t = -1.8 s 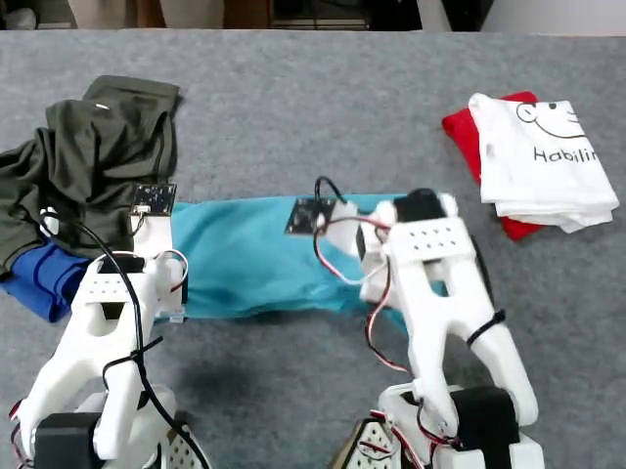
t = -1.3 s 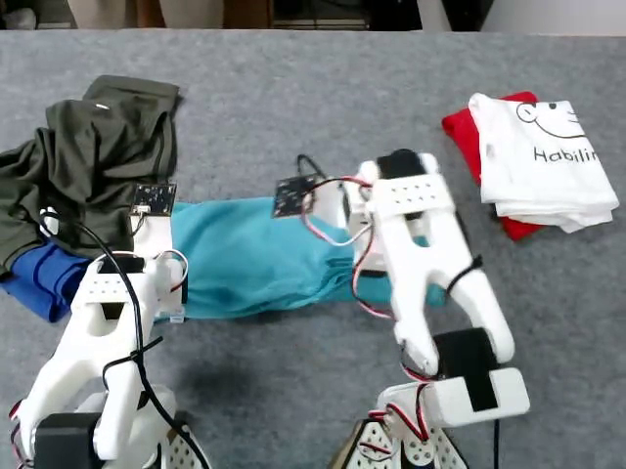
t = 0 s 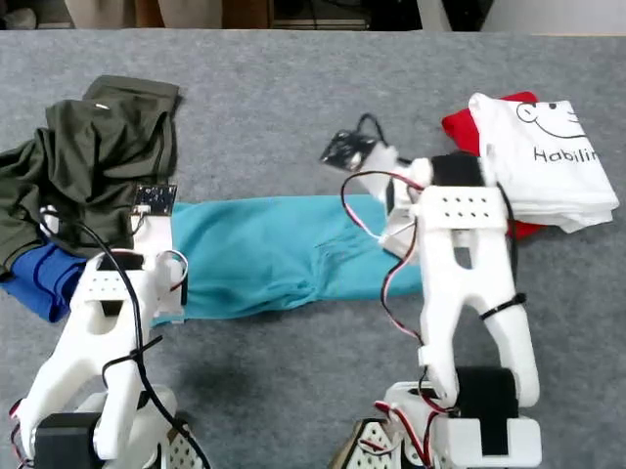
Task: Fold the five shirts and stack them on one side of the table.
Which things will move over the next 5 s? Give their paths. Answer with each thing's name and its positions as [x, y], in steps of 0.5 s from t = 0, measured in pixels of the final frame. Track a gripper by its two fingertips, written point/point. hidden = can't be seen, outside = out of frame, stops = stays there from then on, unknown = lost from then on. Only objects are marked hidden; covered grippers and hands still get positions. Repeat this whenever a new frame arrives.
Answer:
teal shirt: [288, 253] [288, 253] [288, 253] [288, 253] [288, 253] [288, 254] [290, 254] [292, 254] [302, 251] [318, 247] [345, 244]
left gripper: [174, 305]/[184, 304] [143, 255]/[173, 249] [135, 277]/[170, 274] [140, 280]/[176, 277] [135, 274]/[170, 270] [138, 270]/[161, 266] [159, 272]/[167, 270] [163, 270]/[171, 268] [189, 254]/[197, 252] [228, 227]/[236, 225] [302, 217]/[310, 217]
right gripper: [410, 258]/[418, 255] [416, 250]/[424, 247] [438, 243]/[446, 240] [438, 244]/[446, 241] [438, 246]/[446, 243] [438, 246]/[446, 243] [441, 243]/[449, 240] [462, 231]/[470, 228] [498, 244]/[505, 243] [536, 277]/[542, 279] [561, 300]/[567, 303]

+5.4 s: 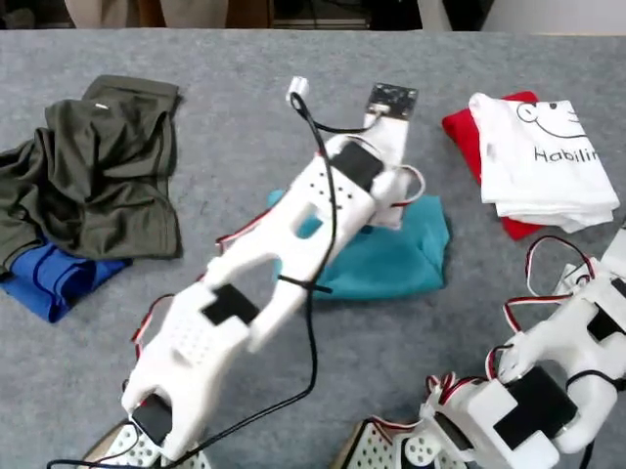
teal shirt: [359, 245] [367, 242] [361, 244] [344, 242] [330, 240] [329, 238] [326, 238] stops
left gripper: [363, 232]/[371, 232] [402, 238]/[410, 238] [373, 215]/[380, 215] [310, 209]/[317, 208] [259, 206]/[267, 205] [256, 212]/[263, 211] [249, 210]/[257, 209] [246, 209]/[254, 208] [238, 198]/[246, 198] [234, 191]/[242, 191] [237, 196]/[245, 196]
right gripper: [561, 300]/[567, 303] [561, 300]/[567, 303] [561, 300]/[567, 303] [459, 287]/[466, 287] [375, 272]/[383, 269] [363, 255]/[373, 251] [355, 253]/[368, 248] [354, 245]/[371, 240] [340, 242]/[355, 237] [329, 238]/[342, 233] [371, 220]/[384, 216]

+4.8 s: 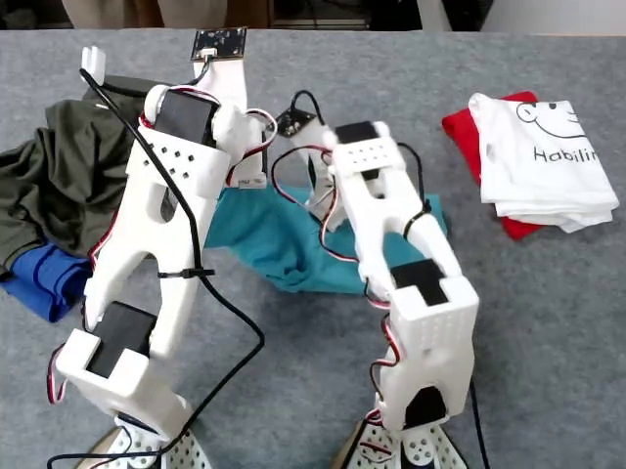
teal shirt: [323, 235] [326, 237] [346, 242] [359, 243] [364, 241] stops
left gripper: [234, 191]/[242, 191] [243, 203]/[250, 203] [316, 233]/[324, 235] [368, 235]/[375, 237] [396, 234]/[404, 235] [387, 218]/[400, 219] [356, 185]/[377, 186] [305, 173]/[331, 172] [224, 192]/[251, 188] [180, 227]/[201, 222] [166, 259]/[181, 254]
right gripper: [327, 234]/[340, 229] [436, 200]/[449, 197] [524, 244]/[533, 246] [560, 262]/[567, 265] [560, 262]/[567, 265] [559, 261]/[567, 264] [558, 260]/[566, 263] [521, 249]/[532, 250] [431, 222]/[447, 218] [405, 191]/[426, 186] [400, 182]/[424, 178]

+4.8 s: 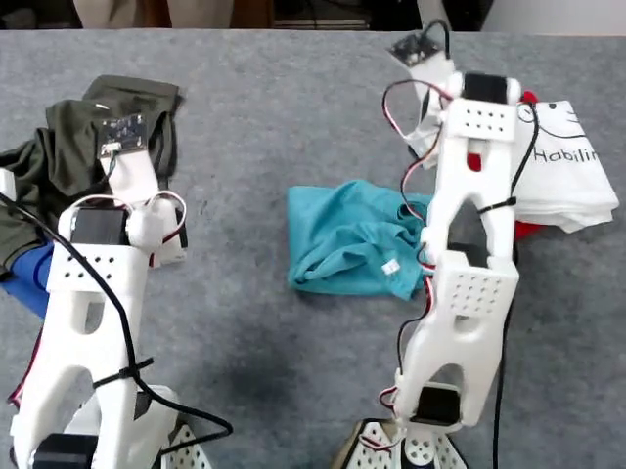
left gripper: [167, 255]/[185, 249] [164, 266]/[176, 261] [163, 272]/[173, 267] [161, 278]/[170, 274] [161, 278]/[170, 274] [161, 278]/[170, 274] [161, 278]/[170, 274] [191, 252]/[202, 247] [277, 218]/[290, 216] [303, 212]/[314, 211] [308, 215]/[317, 214]
right gripper: [416, 171]/[439, 167] [377, 197]/[400, 195] [397, 186]/[413, 184] [417, 175]/[425, 172] [375, 208]/[386, 203] [381, 227]/[391, 223] [409, 267]/[418, 264] [427, 230]/[436, 226] [421, 212]/[432, 209] [434, 202]/[445, 200] [443, 211]/[454, 208]

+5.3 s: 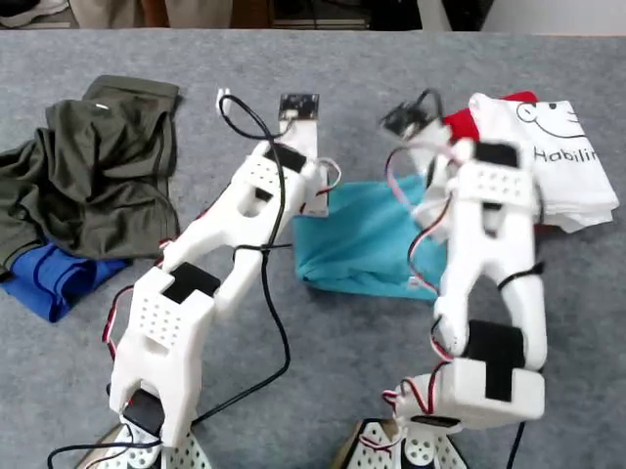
left gripper: [306, 220]/[315, 219] [303, 221]/[312, 220] [301, 216]/[310, 215] [296, 254]/[309, 254] [298, 285]/[310, 285] [294, 274]/[307, 273] [304, 287]/[315, 286] [302, 274]/[315, 273] [289, 239]/[306, 236] [286, 213]/[306, 210] [296, 204]/[318, 201]
right gripper: [430, 242]/[441, 239] [426, 286]/[436, 284] [437, 264]/[447, 262] [415, 216]/[431, 214] [417, 199]/[431, 198] [415, 186]/[429, 184] [417, 191]/[430, 189] [424, 189]/[437, 188] [433, 179]/[446, 178] [436, 203]/[451, 203] [430, 268]/[449, 268]

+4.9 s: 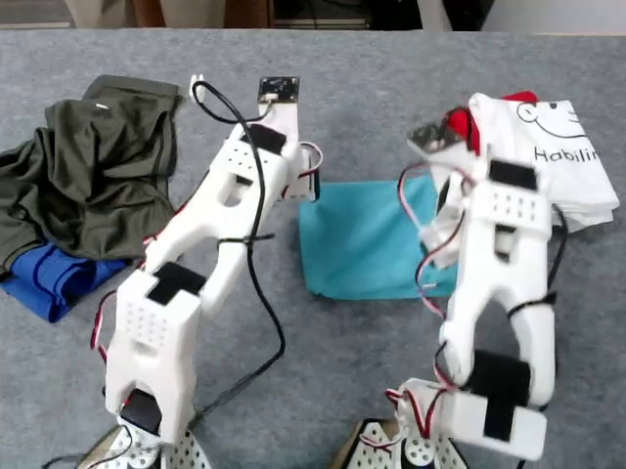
right gripper: [432, 264]/[451, 264] [420, 283]/[440, 286] [416, 295]/[436, 298] [432, 302]/[451, 306] [465, 306]/[481, 312] [489, 321]/[502, 329] [474, 318]/[487, 328] [450, 284]/[463, 296] [450, 268]/[462, 282] [452, 263]/[464, 278] [447, 254]/[460, 268]

